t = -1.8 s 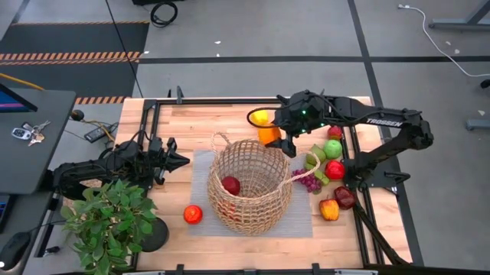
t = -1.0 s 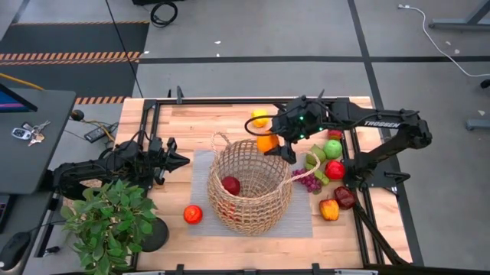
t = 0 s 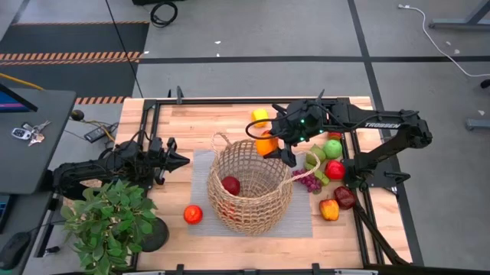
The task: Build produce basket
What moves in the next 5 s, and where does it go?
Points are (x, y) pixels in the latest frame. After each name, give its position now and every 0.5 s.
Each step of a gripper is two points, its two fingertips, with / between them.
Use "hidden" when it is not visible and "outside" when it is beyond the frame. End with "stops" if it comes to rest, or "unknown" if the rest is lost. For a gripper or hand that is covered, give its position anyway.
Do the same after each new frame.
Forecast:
orange: (267, 146) (267, 148) (267, 150) (267, 150) (267, 154) (266, 156) (264, 159) (263, 167) (263, 163) (263, 151) (260, 148)
robot's right gripper: (264, 157)/(263, 141) (264, 161)/(263, 144) (264, 162)/(263, 145) (265, 161)/(263, 144) (266, 168)/(263, 150) (265, 169)/(262, 151) (262, 168)/(258, 149) (262, 182)/(257, 162) (262, 172)/(256, 153) (265, 150)/(255, 143) (263, 163)/(253, 151)

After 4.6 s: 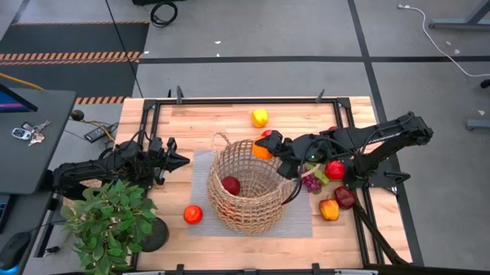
orange: (263, 148) (259, 148) (254, 148) (247, 155) (242, 166) (246, 173) (245, 177) stops
robot's right gripper: (265, 150)/(255, 143) (263, 169)/(252, 154) (260, 170)/(249, 150) (234, 164)/(236, 149) (238, 178)/(239, 163) (249, 183)/(246, 167) (250, 181)/(248, 162) (247, 144)/(248, 122) (259, 106)/(269, 92) (251, 113)/(262, 101) (253, 119)/(264, 108)

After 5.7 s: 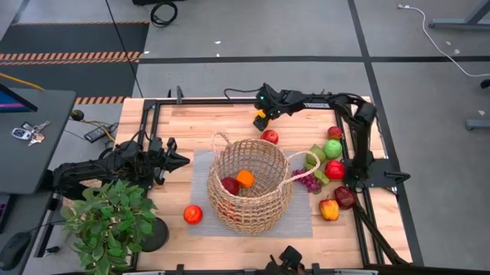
yellow bell pepper: (263, 117) (255, 105) (251, 120) (247, 139) (243, 157) (241, 154) (240, 149) (242, 151) (243, 154) (242, 161) (240, 168)
robot's right gripper: (257, 121)/(266, 111) (248, 110)/(254, 96) (247, 140)/(248, 120) (245, 165)/(241, 143) (242, 165)/(235, 151) (243, 166)/(235, 151) (236, 156)/(238, 137) (238, 158)/(239, 148) (238, 159)/(239, 148) (243, 174)/(240, 156) (238, 183)/(235, 166)

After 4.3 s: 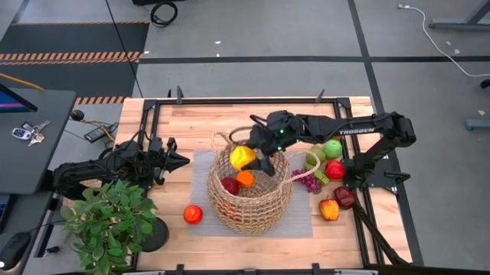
orange: (245, 179) (245, 179) (245, 179) (245, 179) (245, 179) (259, 180) (269, 183) (270, 187) stops
yellow bell pepper: (243, 158) (241, 165) (239, 172) (237, 177) (235, 173) (239, 171) (243, 172) stops
robot's right gripper: (241, 169)/(239, 152) (241, 180)/(238, 163) (238, 188)/(232, 170) (238, 187)/(234, 169) (235, 181)/(231, 161) (243, 145)/(244, 122) (275, 117)/(283, 99) (297, 133)/(306, 118) (305, 155)/(315, 141) (307, 158)/(318, 146) (308, 161)/(319, 149)

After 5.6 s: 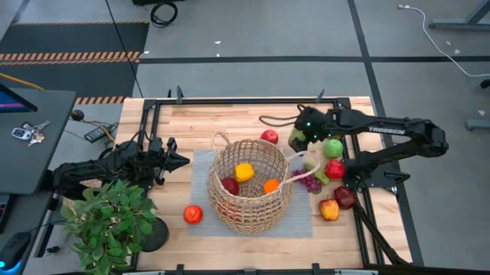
green pear: (299, 137) (275, 131) (270, 150) (263, 151) (256, 152) (251, 162) (246, 173) (239, 177) (227, 155) (245, 163) (252, 167)
robot's right gripper: (290, 144)/(300, 133) (276, 146)/(274, 127) (275, 165)/(270, 143) (263, 171)/(261, 146) (259, 164)/(255, 147) (261, 159)/(252, 150) (254, 185)/(245, 166) (246, 191)/(235, 169) (231, 163)/(227, 148) (244, 169)/(246, 155) (251, 176)/(254, 161)

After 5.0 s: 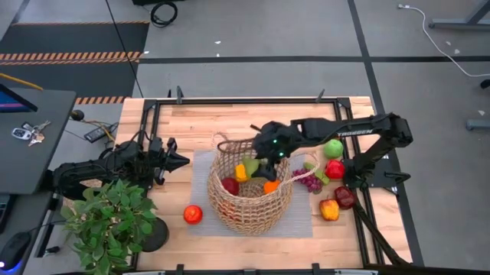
green pear: (252, 167) (256, 175) (259, 177) (258, 182) stops
small red-yellow fruit: hidden hidden hidden (335, 133) (335, 133) (335, 133) (335, 133) (335, 133) (335, 133) (333, 134) (324, 137)
robot's right gripper: (251, 176)/(254, 161) (254, 189)/(253, 173) (260, 189)/(259, 172) (259, 186)/(259, 168) (257, 153)/(259, 133) (282, 128)/(289, 111) (304, 129)/(315, 116) (319, 132)/(333, 121) (322, 135)/(339, 125) (323, 137)/(339, 128) (317, 142)/(331, 134)

